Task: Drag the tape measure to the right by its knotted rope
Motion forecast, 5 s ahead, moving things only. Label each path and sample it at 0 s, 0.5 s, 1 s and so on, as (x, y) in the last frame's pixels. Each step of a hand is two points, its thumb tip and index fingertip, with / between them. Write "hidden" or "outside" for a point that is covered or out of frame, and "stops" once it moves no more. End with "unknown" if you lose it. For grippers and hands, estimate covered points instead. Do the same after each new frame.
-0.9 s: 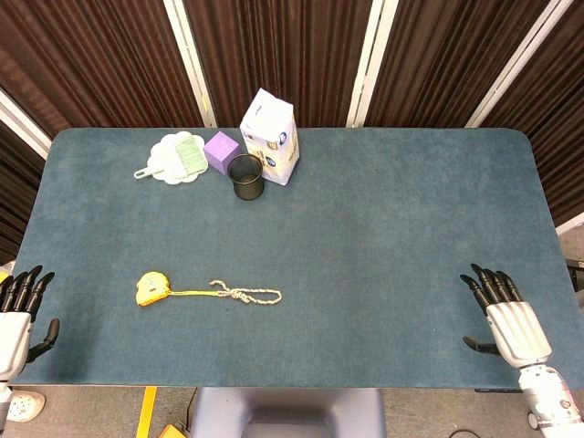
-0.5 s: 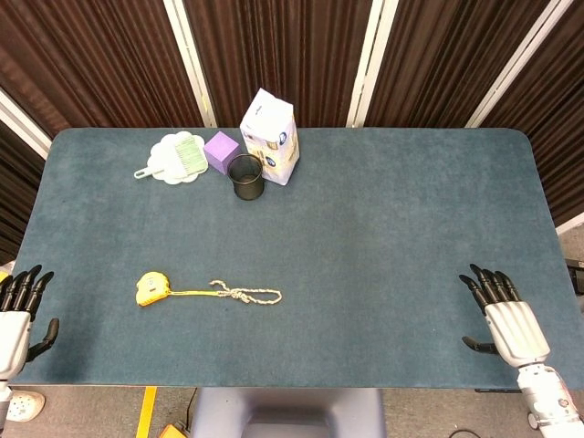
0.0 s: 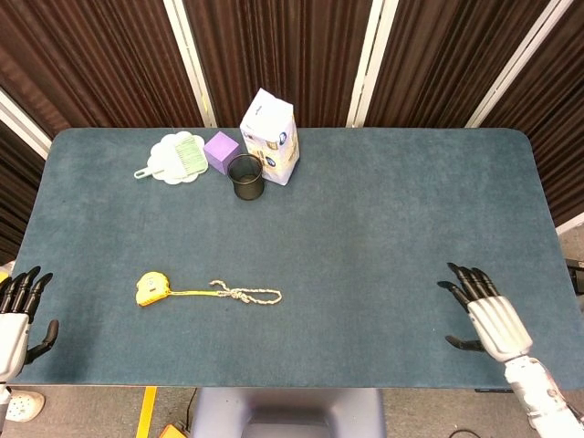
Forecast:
yellow tape measure: (153, 288) (153, 288) (153, 288) (153, 288) (153, 288) (153, 288) (157, 289) (179, 292) (242, 294) (324, 292) (345, 294)
knotted rope: (245, 294) (245, 294) (245, 294) (245, 294) (245, 294) (245, 294) (250, 298) (275, 295) (339, 285) (423, 287) (438, 295)
left robot hand: (55, 321)/(51, 274) (48, 322)/(44, 275) (38, 324)/(32, 276) (29, 326)/(21, 277) (25, 327)/(16, 277) (19, 327)/(8, 278) (19, 327)/(8, 278) (18, 327)/(6, 278) (19, 327)/(8, 278) (24, 326)/(14, 277) (26, 327)/(16, 278)
right robot hand: (446, 338)/(438, 283) (376, 325)/(357, 278) (319, 323)/(296, 283) (279, 319)/(262, 291) (284, 314)/(272, 294) (278, 310)/(272, 300) (284, 310)/(279, 302) (310, 302)/(306, 295) (378, 287)/(373, 278) (461, 291)/(460, 282) (469, 293)/(464, 277)

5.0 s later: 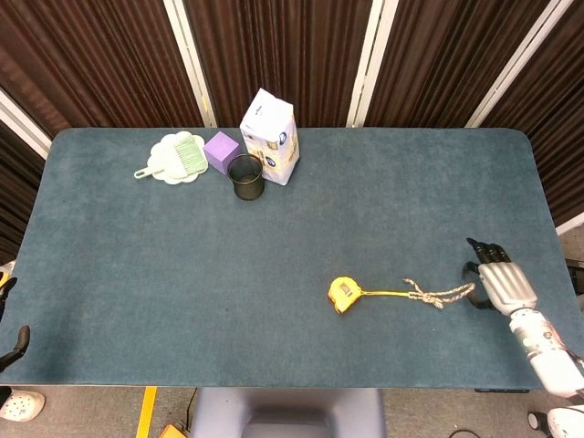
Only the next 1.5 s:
knotted rope: (438, 295) (432, 311) (430, 318) (430, 318)
right robot hand: (469, 293)/(464, 277) (445, 319)/(433, 256) (460, 324)/(459, 258) (477, 327)/(485, 261)

